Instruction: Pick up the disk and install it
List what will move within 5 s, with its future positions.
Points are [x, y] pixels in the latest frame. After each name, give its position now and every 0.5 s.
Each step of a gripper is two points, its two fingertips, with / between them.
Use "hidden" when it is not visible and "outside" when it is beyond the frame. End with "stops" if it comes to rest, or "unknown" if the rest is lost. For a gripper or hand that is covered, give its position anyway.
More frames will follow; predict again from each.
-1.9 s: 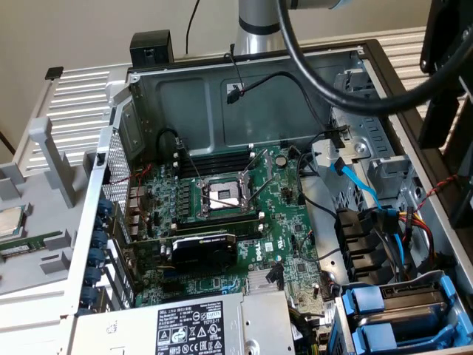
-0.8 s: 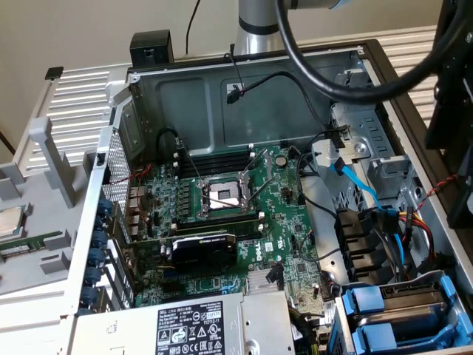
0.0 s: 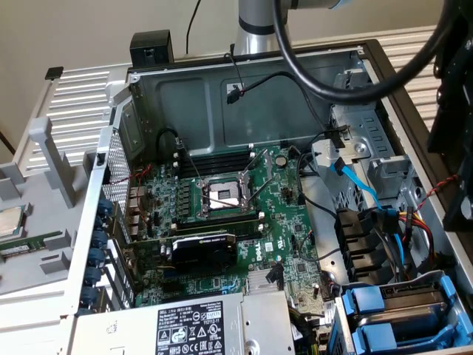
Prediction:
black robot gripper: [438, 152]/[454, 230] [439, 155]/[451, 233] [439, 159]/[448, 237] [439, 164]/[444, 242] [437, 173]/[440, 248] [434, 177]/[436, 251] [431, 178]/[431, 249] [427, 175]/[427, 243] [424, 178]/[424, 244] [422, 181]/[422, 246] [421, 185]/[419, 248]

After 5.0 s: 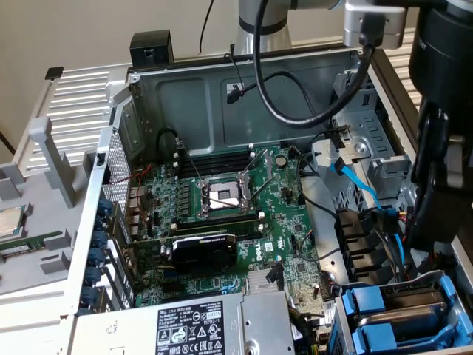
black robot gripper: [421, 185]/[419, 248] [411, 196]/[409, 257] [407, 203]/[405, 262] [406, 207]/[404, 265] [408, 206]/[405, 265] [408, 207]/[406, 265] [408, 212]/[406, 263] [407, 221]/[406, 258] [406, 231]/[406, 253] [406, 239]/[407, 250] [406, 240]/[407, 249]

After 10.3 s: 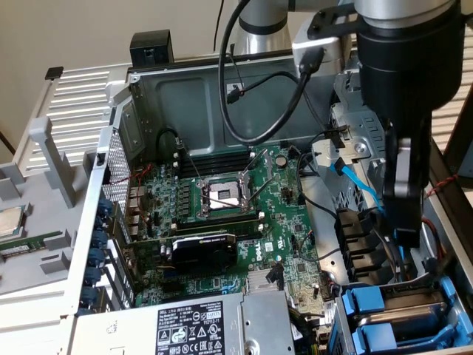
black robot gripper: [409, 238]/[408, 246] [407, 242]/[405, 250] stops

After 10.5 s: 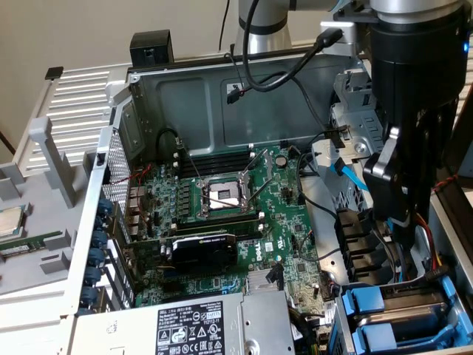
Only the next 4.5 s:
black robot gripper: [406, 241]/[402, 246] [411, 234]/[400, 246] [415, 226]/[399, 246] [418, 219]/[398, 245] [420, 209]/[399, 236] [423, 199]/[401, 226] [425, 187]/[403, 215] [426, 175]/[403, 204] [427, 166]/[402, 197] [428, 161]/[402, 193]

